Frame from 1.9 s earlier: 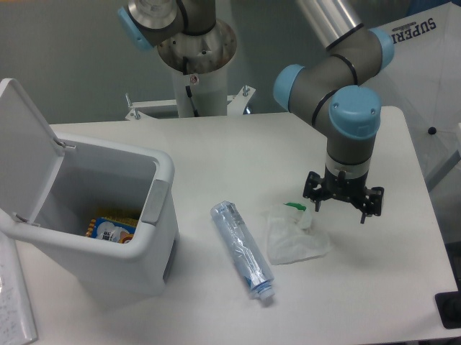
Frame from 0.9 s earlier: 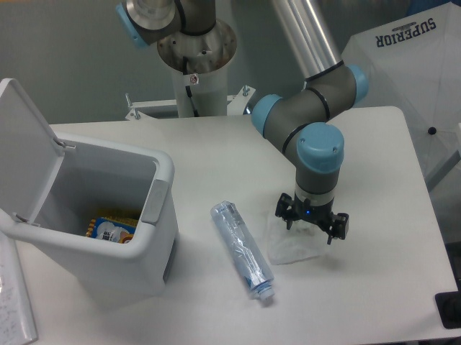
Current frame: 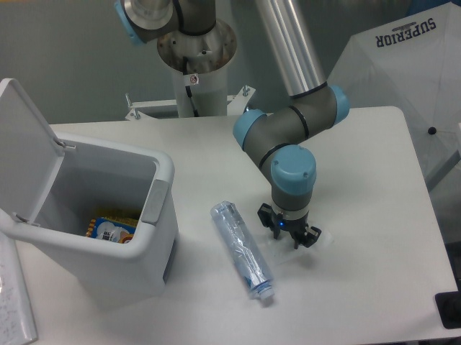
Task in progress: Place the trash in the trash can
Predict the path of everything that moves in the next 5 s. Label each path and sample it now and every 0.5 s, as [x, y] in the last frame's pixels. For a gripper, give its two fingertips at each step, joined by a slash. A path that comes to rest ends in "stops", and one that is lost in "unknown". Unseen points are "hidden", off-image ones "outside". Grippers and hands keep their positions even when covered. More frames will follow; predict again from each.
white plastic bag with green strip: [297, 236] [302, 238] [317, 246] [308, 269] [247, 246] [186, 222] [121, 204] [94, 202] [100, 208] [105, 214] [105, 214]
gripper: [300, 246]/[276, 234] [293, 241]/[293, 241] [309, 241]/[309, 241] [315, 271]/[315, 271] [267, 251]/[267, 251] [204, 224]/[204, 224] [120, 208]/[120, 208] [85, 193]/[84, 193] [119, 195]/[64, 167] [176, 200]/[114, 177] [268, 232]/[204, 226]

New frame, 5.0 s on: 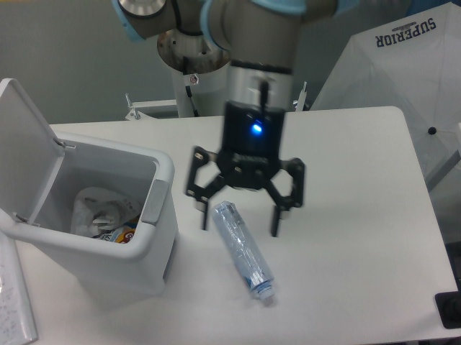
gripper: [268, 232]/[204, 226] [317, 258]/[266, 258] [316, 271]/[270, 272] [297, 256]/[255, 260] [281, 252]/[241, 256] [284, 260]/[244, 266] [280, 262]/[241, 268] [276, 265]/[238, 271] [266, 267]/[236, 273] [264, 267]/[238, 272] [262, 268]/[240, 271]

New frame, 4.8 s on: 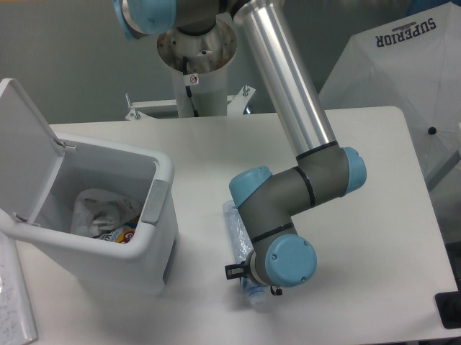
clear plastic water bottle: [246, 253] [247, 253] [244, 265] [240, 279] [210, 267] [140, 208] [86, 198] [73, 201] [74, 196] [86, 198] [107, 205]
gripper: [263, 268]/[239, 272] [263, 267]/[242, 270] [272, 284]/[248, 287] [272, 303]/[244, 303] [234, 281]/[202, 273] [162, 212]/[125, 195] [103, 206]/[68, 189] [89, 210]/[56, 193] [90, 202]/[60, 183] [101, 213]/[58, 184] [112, 213]/[58, 178]

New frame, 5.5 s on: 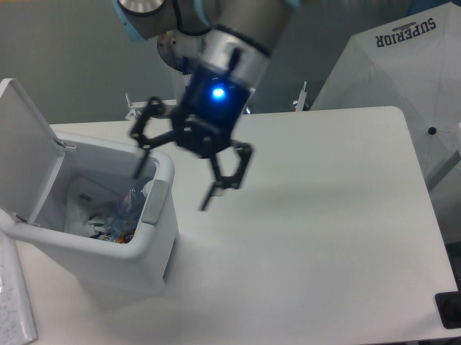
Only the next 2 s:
gripper: [200, 206]/[141, 177] [341, 207]/[284, 191] [392, 211]/[339, 202] [399, 216]/[350, 213] [385, 206]/[336, 201]

